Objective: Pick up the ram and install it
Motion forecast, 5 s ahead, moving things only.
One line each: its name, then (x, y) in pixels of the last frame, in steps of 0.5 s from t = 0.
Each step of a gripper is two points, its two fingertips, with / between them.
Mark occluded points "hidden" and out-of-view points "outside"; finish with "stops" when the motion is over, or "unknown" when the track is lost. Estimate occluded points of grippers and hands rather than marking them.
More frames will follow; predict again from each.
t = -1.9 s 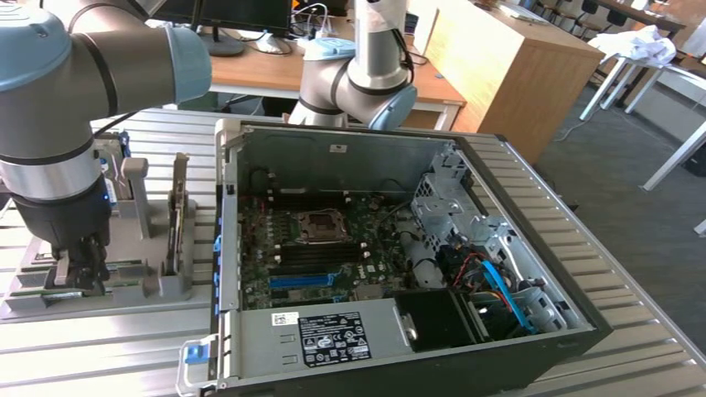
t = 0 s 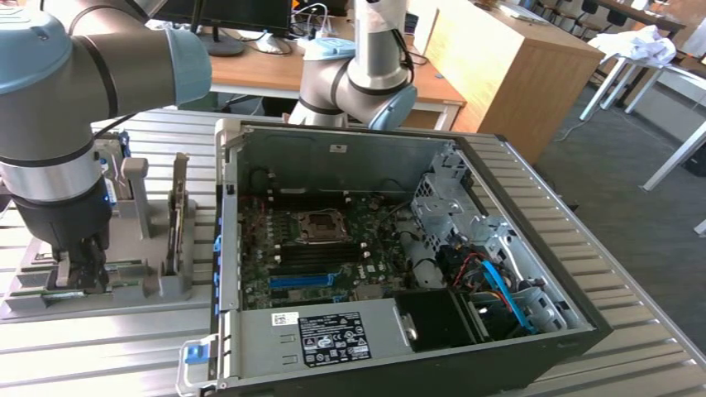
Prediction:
green RAM stick: (76, 294) (76, 294) (76, 294) (76, 294) (76, 294) (76, 292) (75, 289) (73, 285) (71, 280) (68, 274) (65, 268)
gripper: (100, 284)/(96, 295) (98, 288)/(97, 291) (98, 288)/(97, 291) (98, 289)/(98, 290) (98, 289)/(98, 290) (97, 287)/(97, 288) (97, 285)/(96, 286) (95, 282)/(95, 283) (94, 277)/(93, 278) (91, 271)/(91, 272) (89, 264)/(88, 265)

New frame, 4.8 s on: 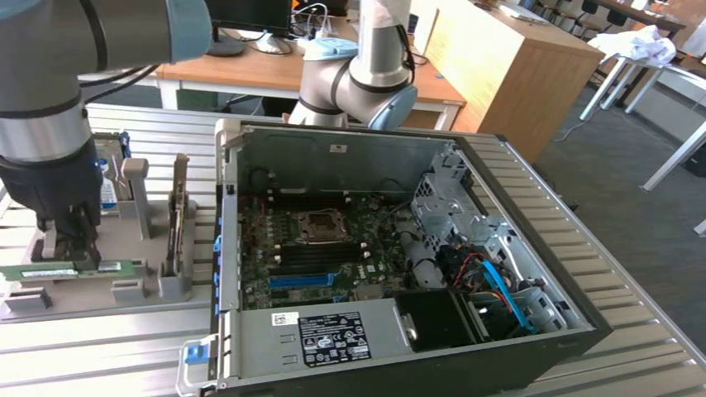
green RAM stick: (66, 270) (64, 265) (61, 259) (59, 254) (56, 248) (53, 242) (51, 236) (47, 228) (45, 221) (41, 214) (38, 206)
gripper: (90, 267)/(90, 268) (88, 261)/(87, 262) (86, 256)/(85, 257) (84, 250)/(83, 252) (82, 245)/(81, 246) (80, 239)/(79, 240) (77, 233)/(77, 234) (75, 226)/(74, 227) (72, 217)/(71, 218) (69, 209)/(68, 210) (66, 201)/(65, 202)

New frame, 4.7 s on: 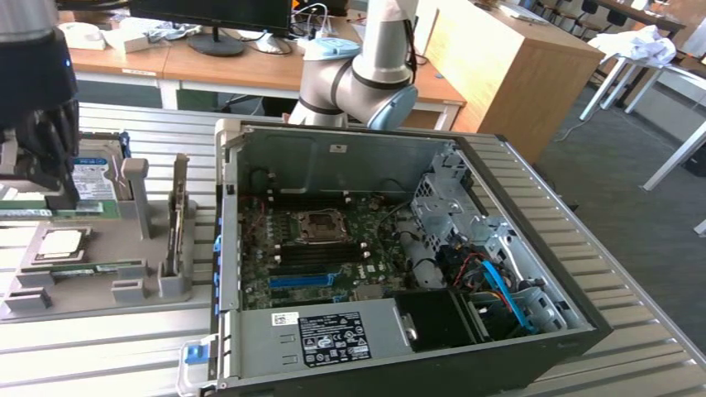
green RAM stick: (40, 211) (36, 203) (33, 196) (30, 188) (29, 184) (29, 182) (33, 182) (37, 182) (43, 182) (53, 182) (62, 182)
gripper: (68, 206)/(67, 207) (65, 198)/(64, 199) (62, 190)/(61, 191) (59, 183)/(59, 184) (57, 177)/(56, 178) (57, 176)/(56, 177) (58, 176)/(57, 177) (62, 176)/(62, 178) (69, 177)/(69, 178) (78, 177)/(78, 178) (88, 177)/(87, 178)

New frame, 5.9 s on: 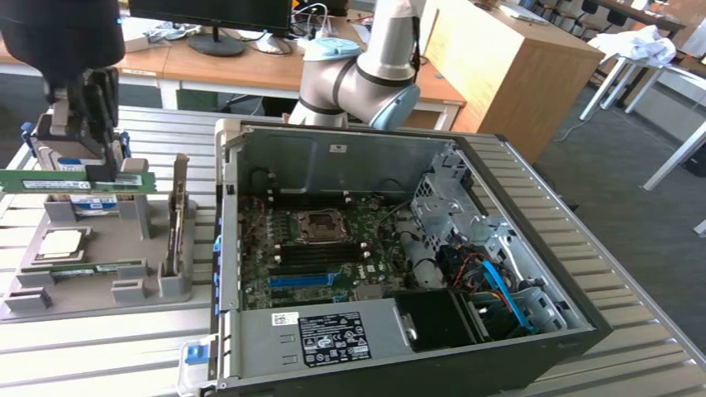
green RAM stick: (77, 182) (87, 182) (97, 182) (109, 182) (120, 183) (130, 183) (140, 183) (149, 183) (158, 183) (169, 184) (180, 184)
gripper: (105, 177)/(105, 178) (115, 178)/(115, 179) (125, 178)/(124, 179) (136, 178)/(136, 179) (146, 178)/(146, 179) (156, 178)/(156, 180) (165, 179)/(165, 180) (174, 179)/(174, 180) (182, 179)/(182, 180) (192, 179)/(192, 180) (204, 179)/(204, 180)

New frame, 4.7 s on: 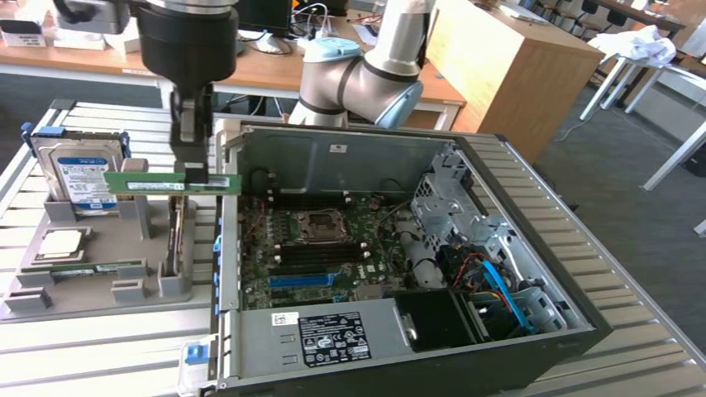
green RAM stick: (173, 184) (185, 184) (197, 184) (210, 184) (223, 184) (236, 185) (249, 185) (263, 185) (276, 185) (289, 185) (303, 185)
gripper: (197, 179)/(197, 180) (208, 180)/(208, 181) (220, 180)/(220, 181) (233, 180)/(233, 181) (245, 180)/(245, 181) (258, 181)/(258, 182) (270, 181)/(270, 182) (283, 181)/(283, 182) (297, 181)/(297, 182) (310, 182)/(310, 183) (322, 182)/(322, 183)

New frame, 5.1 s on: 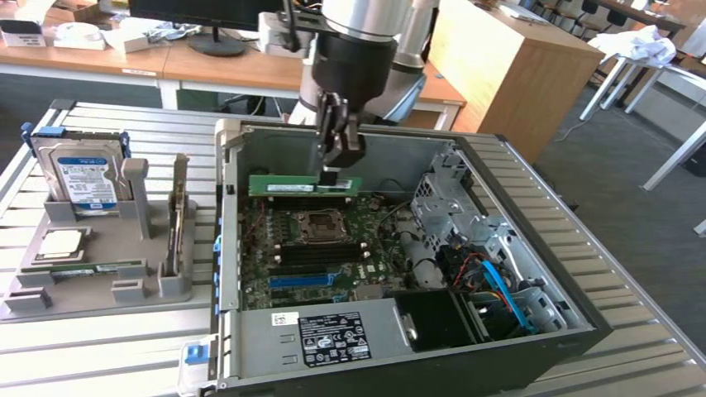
green RAM stick: (306, 185) (316, 186) (327, 186) (338, 186) (346, 186) (352, 186) stops
gripper: (325, 182)/(325, 183) (336, 182)/(337, 183) (347, 182)/(347, 183) (357, 183)/(358, 184) (366, 183)/(366, 184) (371, 183)/(372, 184) stops

